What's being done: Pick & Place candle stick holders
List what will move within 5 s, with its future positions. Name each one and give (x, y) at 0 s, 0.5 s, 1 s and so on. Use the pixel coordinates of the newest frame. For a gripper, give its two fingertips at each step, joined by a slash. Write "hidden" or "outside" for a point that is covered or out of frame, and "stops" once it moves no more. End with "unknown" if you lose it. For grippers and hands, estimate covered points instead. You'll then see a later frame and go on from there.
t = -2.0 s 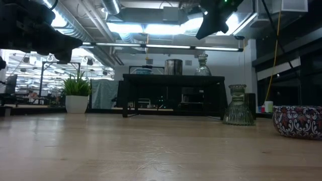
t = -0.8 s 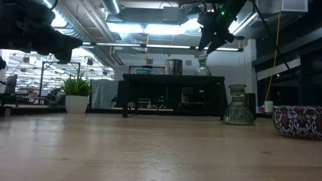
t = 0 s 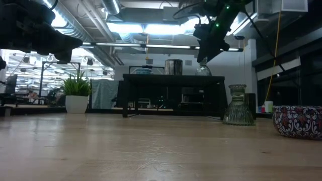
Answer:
clear glass candlestick holder: (203, 67) (203, 67) (201, 66) (199, 64) (197, 63) (197, 67) (197, 70) stops
robot's right gripper: (198, 63)/(204, 64) (198, 63)/(203, 64) (197, 61)/(202, 62) (195, 62)/(201, 63) (194, 57)/(199, 58) (191, 65)/(196, 66) (193, 68)/(199, 68) (193, 68)/(198, 69) (193, 68)/(200, 69) (193, 63)/(202, 65) (201, 45)/(208, 49)

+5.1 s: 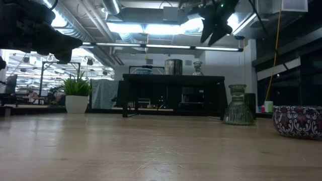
robot's right gripper: (202, 43)/(209, 46) (201, 33)/(205, 39) (200, 20)/(201, 29) outside/(214, 13) outside outside/(240, 16) (312, 44)/(257, 61) outside/(271, 93) outside/(274, 111) outside/(273, 119) outside/(267, 118)

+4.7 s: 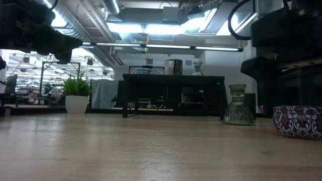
red floral patterned candle tin: (300, 122) (300, 122) (300, 122) (300, 121) (285, 103) (248, 60) (219, 21) (212, 12) (211, 11) stops
robot's right gripper: outside/(266, 118) outside/(267, 120) outside/(270, 123) outside/(274, 124) (304, 104)/(262, 105) (252, 57)/(231, 68) (221, 10)/(209, 27) (211, 7)/(204, 22) (212, 3)/(204, 20) stops

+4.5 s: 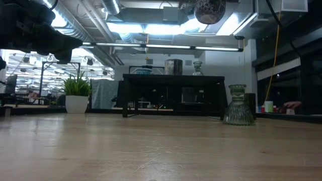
red floral patterned candle tin: (210, 10) (209, 10) (209, 10) (209, 10) (209, 10) (207, 8) (203, 7) (198, 4) (192, 2) (188, 3) (185, 10)
robot's right gripper: (211, 3)/(203, 20) (210, 3)/(203, 19) (210, 3)/(203, 19) (210, 3)/(203, 19) (210, 2)/(203, 19) (210, 2)/(203, 19) outside/(197, 16) outside/(194, 13) outside/(187, 9) outside/(181, 8) (182, 1)/(181, 17)

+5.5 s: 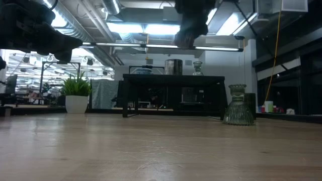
red floral patterned candle tin: (185, 40) (178, 60) (175, 69) (174, 70) (173, 70) (173, 70) (173, 70) (173, 70) (173, 70) (172, 70) (169, 70)
robot's right gripper: (179, 37)/(184, 45) (172, 60)/(179, 64) (168, 70)/(176, 74) (167, 70)/(175, 74) (166, 68)/(174, 73) (172, 53)/(180, 59) (186, 58)/(189, 61) (192, 66)/(192, 66) (185, 67)/(185, 67) (185, 67)/(185, 67) (184, 75)/(184, 75)

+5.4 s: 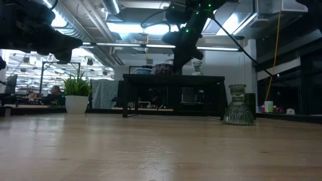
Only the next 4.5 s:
red floral patterned candle tin: (164, 69) (159, 69) (155, 69) (152, 69) (152, 69) (147, 69) (145, 69) (143, 69) stops
robot's right gripper: (174, 72)/(174, 72) (174, 72)/(174, 72) (166, 68)/(166, 68) (164, 66)/(164, 66) (165, 72)/(165, 72) (157, 73)/(157, 73) (155, 71)/(155, 71) (151, 68)/(151, 68) (160, 69)/(160, 69) (166, 53)/(166, 53)

